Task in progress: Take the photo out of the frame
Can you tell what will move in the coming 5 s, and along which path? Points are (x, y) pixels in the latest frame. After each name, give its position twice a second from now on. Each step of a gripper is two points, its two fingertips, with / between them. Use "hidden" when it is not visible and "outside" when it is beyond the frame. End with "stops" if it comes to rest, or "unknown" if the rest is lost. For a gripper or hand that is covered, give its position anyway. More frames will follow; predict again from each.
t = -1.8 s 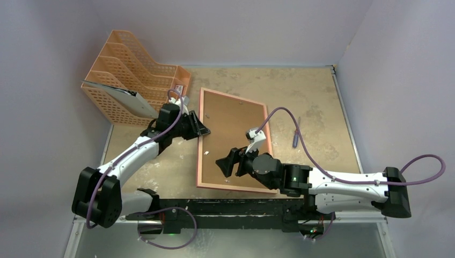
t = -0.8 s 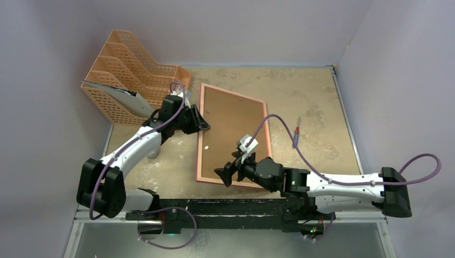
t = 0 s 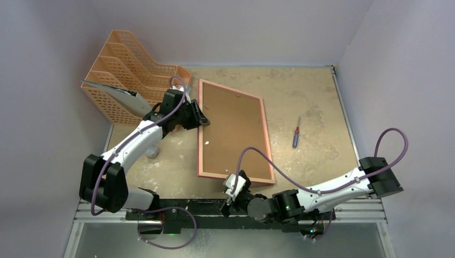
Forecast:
pink picture frame: (235, 133) (234, 133) (233, 132) (233, 131) (232, 131) (233, 130) (233, 124) (234, 122) (237, 120) (242, 114) (238, 115)
brown backing board: (235, 133) (234, 133) (233, 132) (233, 131) (232, 131) (233, 130) (233, 124) (234, 122) (237, 120) (242, 115) hidden
robot's left gripper: (202, 123)/(207, 121) (201, 124)/(206, 122) (200, 123)/(206, 121) (200, 123)/(206, 121) (200, 123)/(206, 121) (200, 122)/(206, 120) (201, 118)/(207, 116) (190, 112)/(208, 107) (179, 98)/(197, 92) (169, 114)/(188, 106) (180, 127)/(197, 120)
robot's right gripper: (212, 199)/(226, 178) (217, 196)/(232, 176) (216, 194)/(230, 174) (210, 184)/(224, 164) (204, 177)/(216, 159) (207, 168)/(214, 158) (217, 161)/(219, 157) (219, 158)/(223, 154) (221, 157)/(227, 153) (228, 149)/(236, 145) (233, 145)/(241, 144)

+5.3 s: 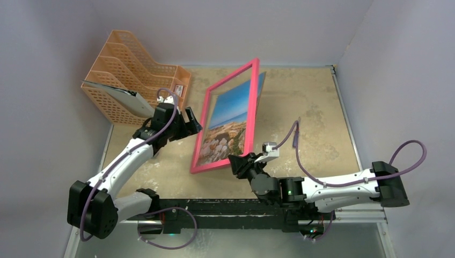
pink picture frame: (225, 120) (228, 125) (230, 129) (231, 132) (233, 135) (233, 137) (232, 138) (232, 139) (234, 139) (236, 139) (240, 139)
beach photo: (229, 123) (230, 127) (231, 132) (232, 134) (234, 136) (233, 137) (233, 138) (233, 139) (234, 139) (236, 139) (240, 139)
robot's left gripper: (184, 133)/(201, 127) (184, 138)/(201, 133) (183, 141)/(201, 136) (183, 150)/(200, 145) (187, 146)/(201, 143) (189, 145)/(203, 142) (191, 144)/(201, 142) (191, 143)/(202, 141) (192, 143)/(203, 141) (199, 142)/(211, 141) (203, 144)/(215, 143)
robot's right gripper: (230, 155)/(234, 155) (234, 162)/(237, 163) (237, 171)/(238, 173) (238, 173)/(240, 176) (245, 176)/(252, 184) (248, 179)/(259, 188) (250, 177)/(265, 188) (246, 173)/(263, 184) (248, 145)/(266, 154) (259, 138)/(276, 147) (265, 136)/(281, 145)

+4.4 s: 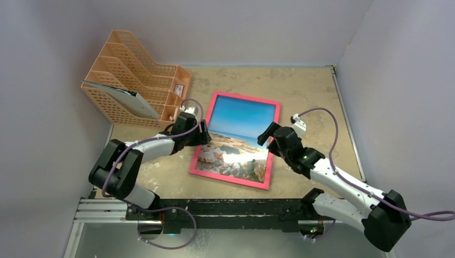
pink picture frame: (236, 139) (240, 139) (243, 140) (249, 141) (255, 141) (253, 139) (251, 139) (249, 138) (247, 138) (245, 137) (244, 137)
beach photo: (236, 139) (240, 139) (243, 140) (249, 141) (255, 141) (254, 140) (252, 140) (251, 140) stops
robot's left gripper: (198, 142)/(210, 141) (203, 144)/(215, 143) (204, 145)/(215, 144) (212, 150)/(223, 149) (217, 151)/(229, 150) (213, 152)/(228, 151) (196, 154)/(214, 153) (194, 146)/(213, 145) (205, 149)/(222, 150) (211, 151)/(227, 152) (213, 151)/(229, 152)
robot's right gripper: (259, 137)/(276, 147) (264, 136)/(281, 145) (271, 135)/(287, 143) (271, 141)/(287, 149) (284, 144)/(293, 149) (284, 139)/(290, 142) (282, 138)/(287, 139) (266, 142)/(270, 143) (260, 142)/(274, 147) (279, 147)/(291, 160) (280, 151)/(289, 161)

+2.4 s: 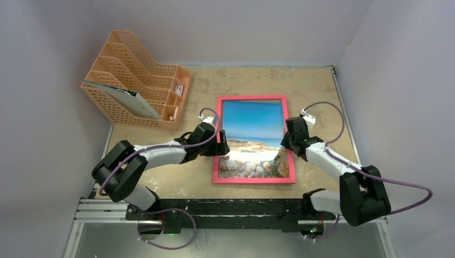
pink picture frame: (253, 139) (251, 139) (249, 138) (248, 138) (246, 137) (244, 137) (242, 137) (240, 136) (238, 136) (236, 135) (235, 135)
beach photo: (254, 140) (253, 140) (252, 140) (250, 140) (249, 139) (248, 139) (247, 139) (246, 139) stops
robot's left gripper: (214, 151)/(229, 150) (199, 155)/(216, 154) (193, 146)/(212, 145) (203, 149)/(221, 149) (210, 151)/(227, 151) (213, 151)/(229, 152) (214, 152)/(229, 153) (217, 153)/(232, 154) (236, 158)/(250, 161) (248, 165)/(261, 170) (248, 165)/(262, 169)
robot's right gripper: (285, 141)/(291, 144) (284, 137)/(289, 139) (266, 142)/(270, 143) (261, 143)/(272, 146) (277, 144)/(291, 156) (279, 150)/(290, 161) (284, 153)/(286, 155) (281, 149)/(291, 160) (279, 150)/(289, 159) (279, 151)/(285, 157) (278, 150)/(285, 157)

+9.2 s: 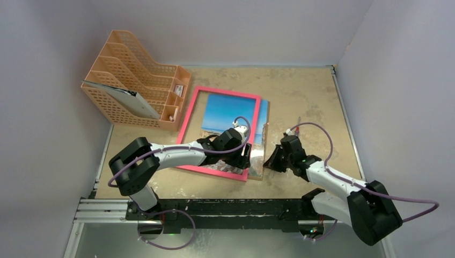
robot's right gripper: (264, 165)/(264, 165) (265, 160)/(266, 160) (259, 163)/(262, 165) (258, 163)/(262, 164) (259, 163)/(263, 164) (256, 161)/(260, 163) (251, 161)/(255, 163) (259, 160)/(266, 163) (262, 163)/(270, 167) (259, 163)/(265, 166) (259, 163)/(263, 165)

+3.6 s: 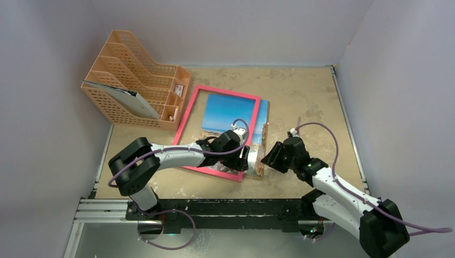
robot's left gripper: (236, 163)/(248, 167) (236, 164)/(247, 168) (236, 164)/(247, 168) (236, 164)/(247, 168) (236, 164)/(247, 168) (235, 163)/(246, 167) (229, 154)/(241, 156) stops
robot's right gripper: (262, 161)/(269, 164) (262, 164)/(269, 168) (259, 163)/(264, 166) (260, 164)/(261, 164) (260, 159)/(260, 159) (270, 135)/(274, 137) (267, 92)/(272, 94) (264, 92)/(269, 94) (261, 96)/(264, 97) (263, 98)/(265, 99) (264, 99)/(265, 99)

